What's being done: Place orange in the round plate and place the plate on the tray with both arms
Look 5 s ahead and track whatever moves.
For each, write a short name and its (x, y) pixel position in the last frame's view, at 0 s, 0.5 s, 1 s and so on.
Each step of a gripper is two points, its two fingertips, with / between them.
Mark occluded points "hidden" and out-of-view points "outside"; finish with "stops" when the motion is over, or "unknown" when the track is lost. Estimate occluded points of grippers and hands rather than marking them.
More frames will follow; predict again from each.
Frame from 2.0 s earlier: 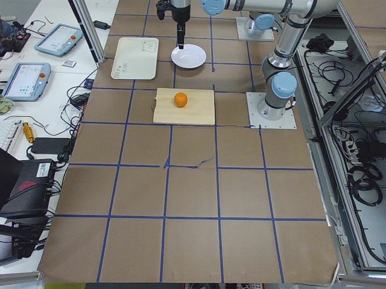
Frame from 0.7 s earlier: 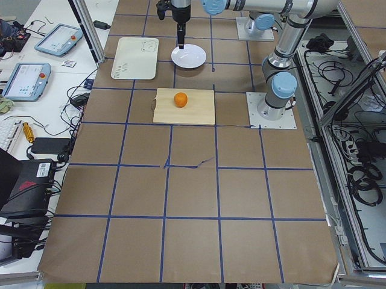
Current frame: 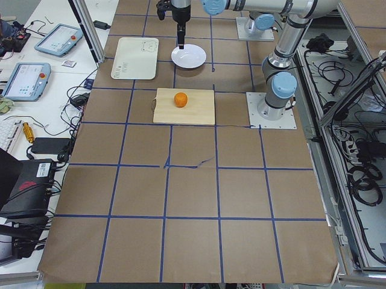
orange: (180, 100) (180, 100) (180, 100) (181, 100) (181, 100) (181, 100) (183, 94) (189, 75) (194, 56) stops
robot's left gripper: (182, 50)/(182, 37) (182, 50)/(182, 37) (182, 52)/(182, 40) (179, 79)/(179, 66) (181, 100)/(181, 88) (181, 106)/(181, 95) (178, 103)/(178, 94) (180, 74)/(179, 65) (194, 58)/(192, 49) (191, 62)/(189, 53) (185, 57)/(183, 46)

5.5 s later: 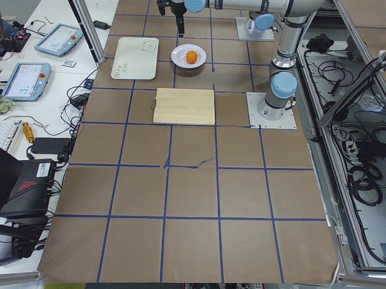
orange: (192, 57) (192, 57) (192, 57) (192, 57) (192, 57) (192, 57) (186, 57) (177, 56) (164, 55) (149, 53) (133, 52)
white round plate: (189, 56) (189, 56) (189, 56) (189, 56) (189, 56) (189, 56) (186, 56) (181, 55) (170, 54) (154, 52) (138, 51)
robot's right gripper: outside (170, 19)/(172, 14) (176, 39)/(179, 37) (178, 44)/(181, 42) (184, 50)/(187, 48) (188, 53)/(190, 51) (190, 55)/(191, 54) (186, 53)/(186, 53) (173, 44)/(174, 44) (149, 40)/(150, 39) (138, 47)/(138, 47)

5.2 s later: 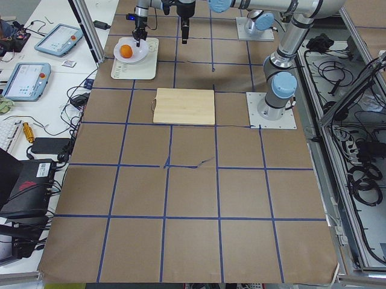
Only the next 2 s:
robot's right gripper: (139, 48)/(140, 48) (138, 42)/(144, 41) (146, 25)/(153, 20) (167, 3)/outside outside

